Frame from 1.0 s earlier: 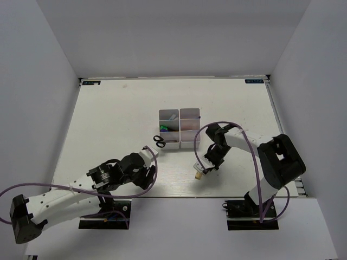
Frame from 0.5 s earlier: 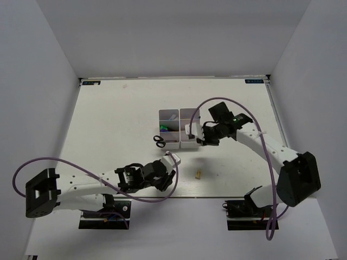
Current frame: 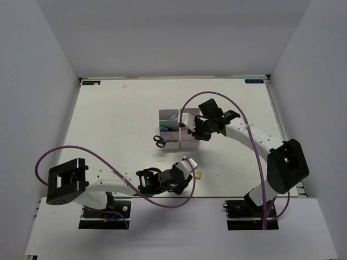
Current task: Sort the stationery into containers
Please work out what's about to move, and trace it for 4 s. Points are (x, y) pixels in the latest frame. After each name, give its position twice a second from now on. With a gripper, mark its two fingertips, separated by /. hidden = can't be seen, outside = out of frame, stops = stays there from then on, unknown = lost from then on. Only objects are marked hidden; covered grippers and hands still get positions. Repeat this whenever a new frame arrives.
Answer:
robot's left gripper: (183, 178)/(188, 184) (195, 177)/(199, 182) (201, 171)/(205, 174) (197, 170)/(202, 173) (199, 171)/(199, 171) (188, 145)/(189, 145) (190, 135)/(191, 135) (187, 132)/(191, 133) (193, 137)/(193, 137)
robot's right gripper: (196, 138)/(196, 136) (198, 131)/(198, 131) (218, 128)/(218, 128) (224, 131)/(226, 129) (226, 131)/(229, 129) (226, 140)/(233, 136) (228, 142)/(228, 142) (227, 145)/(228, 144) (223, 147)/(231, 142)

